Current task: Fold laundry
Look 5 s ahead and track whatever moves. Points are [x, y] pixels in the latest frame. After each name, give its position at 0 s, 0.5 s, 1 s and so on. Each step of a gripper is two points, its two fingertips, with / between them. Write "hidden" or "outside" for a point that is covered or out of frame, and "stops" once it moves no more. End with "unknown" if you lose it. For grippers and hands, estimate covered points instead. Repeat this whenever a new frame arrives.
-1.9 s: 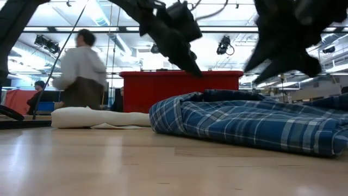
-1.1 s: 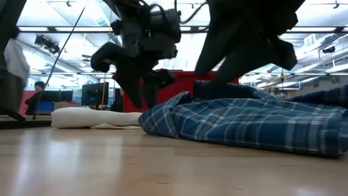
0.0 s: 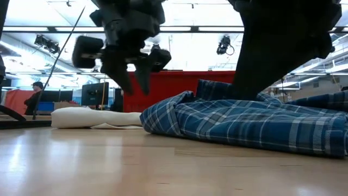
blue plaid garment: [250, 121] [250, 121] [243, 121] [236, 121] [234, 121] [235, 122] [237, 124] [234, 115] [225, 73] [241, 75] [247, 83]
robot's left gripper: [146, 94]/[131, 95] [167, 77]/[153, 77] [163, 131]/[153, 131] [120, 124]/[102, 119] [132, 44]/[107, 37] [141, 100]/[94, 112] [133, 153]/[102, 162] [106, 127]/[103, 128] outside [183, 26]/[182, 25] [194, 57]/[194, 57]
robot's right gripper: [235, 90]/[248, 94] [216, 94]/[235, 101] [223, 135]/[238, 142] [250, 120]/[266, 135] outside outside outside outside outside outside [314, 34]/[315, 34]

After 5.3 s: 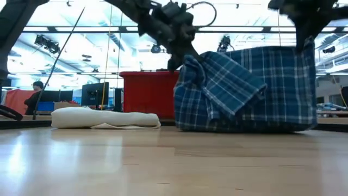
blue plaid garment: [246, 91] [233, 103] [224, 112] [228, 114] [231, 114] [231, 114] [231, 115] [246, 108] [253, 114] stops
robot's left gripper: [201, 64]/[201, 63] [195, 86]/[195, 86] [189, 108]/[190, 107] [182, 113]/[189, 105] [190, 81]/[193, 69] [201, 88]/[203, 76] [199, 89]/[202, 77] [200, 89]/[203, 77] [213, 84]/[217, 78] [215, 101]/[219, 95] [199, 86]/[203, 77]
robot's right gripper: [305, 53]/[305, 53] [271, 77]/[272, 77] [259, 105]/[260, 105] [266, 103]/[277, 102] [229, 74]/[239, 78] [228, 97]/[236, 102] [239, 97]/[240, 98] [275, 74]/[275, 74] [283, 99]/[285, 98] [248, 71]/[257, 73] [234, 103]/[235, 103]

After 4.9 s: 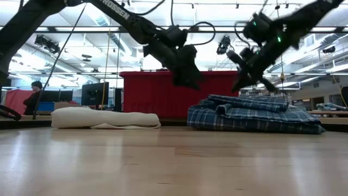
blue plaid garment: [254, 115] [258, 118] [266, 118] [269, 118] stops
robot's left gripper: [201, 88]/[204, 79] [198, 86]/[202, 77] [196, 87]/[201, 78] [184, 63]/[191, 53] [164, 53]/[171, 46] [159, 70]/[165, 64] [140, 65]/[148, 60] [138, 77]/[144, 69] [137, 73]/[142, 68] [124, 78]/[132, 74] [109, 84]/[118, 83]
robot's right gripper: [231, 93]/[231, 93] [244, 128]/[244, 128] [261, 129]/[261, 129] [245, 90]/[251, 95] [223, 41]/[227, 46] [211, 42]/[216, 45] [236, 64]/[243, 68] [229, 74]/[237, 80] [232, 77]/[235, 79] [231, 77]/[234, 79] [225, 75]/[228, 78]

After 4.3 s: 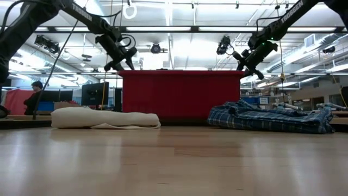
red plastic bin: [181, 94] [178, 93] [174, 92] stops
folded cream cloth: [105, 119] [101, 119] [97, 119] stops
dark gray cargo shorts: hidden hidden hidden hidden hidden hidden hidden hidden [151, 63] [151, 55] [152, 41]
robot's left gripper: [127, 76]/[134, 72] [112, 85]/[122, 83] [112, 82]/[119, 80] [124, 49]/[129, 48] [157, 75]/[161, 74] [145, 100]/[150, 100] [145, 109]/[149, 110] [145, 111]/[146, 111] [157, 48]/[157, 48] outside outside
robot's right gripper: [232, 77]/[235, 79] [227, 75]/[229, 78] [225, 75]/[228, 77] [225, 67]/[234, 74] [221, 60]/[229, 68] [222, 60]/[230, 68] [222, 59]/[230, 68] [224, 61]/[230, 68] [223, 52]/[227, 57] [211, 31]/[214, 37] outside

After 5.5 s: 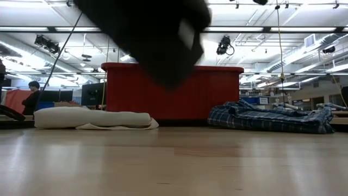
dark gray cargo shorts: [152, 27] [197, 56] [241, 84] [251, 94] [253, 100] [253, 101] [253, 101] [252, 93] [250, 79] [189, 60] [118, 47]
robot's left gripper: outside outside outside [175, 46]/[182, 37] outside outside [289, 53]/outside [303, 64]/[342, 80] outside outside outside
robot's right gripper: outside/[231, 1] outside outside outside [290, 2]/[280, 20] [322, 12]/[313, 31] outside/[337, 42] outside/[337, 44] [341, 25]/[331, 41] outside outside

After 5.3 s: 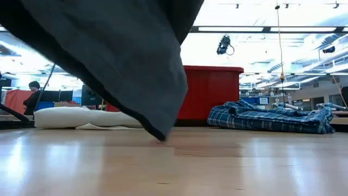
dark gray cargo shorts: [111, 44] [106, 39] [90, 46] [145, 58] [178, 63] [179, 63] [184, 76] [185, 81] [187, 91] [189, 102] [190, 109]
robot's left gripper: outside outside outside outside outside outside outside [132, 49]/[133, 48] [123, 105]/[128, 105] [120, 87]/[131, 85] [164, 72]/[173, 65]
robot's right gripper: outside outside outside outside outside outside outside [217, 44]/[218, 45] [223, 110]/[224, 110] [215, 105]/[223, 110] [206, 50]/[212, 65]

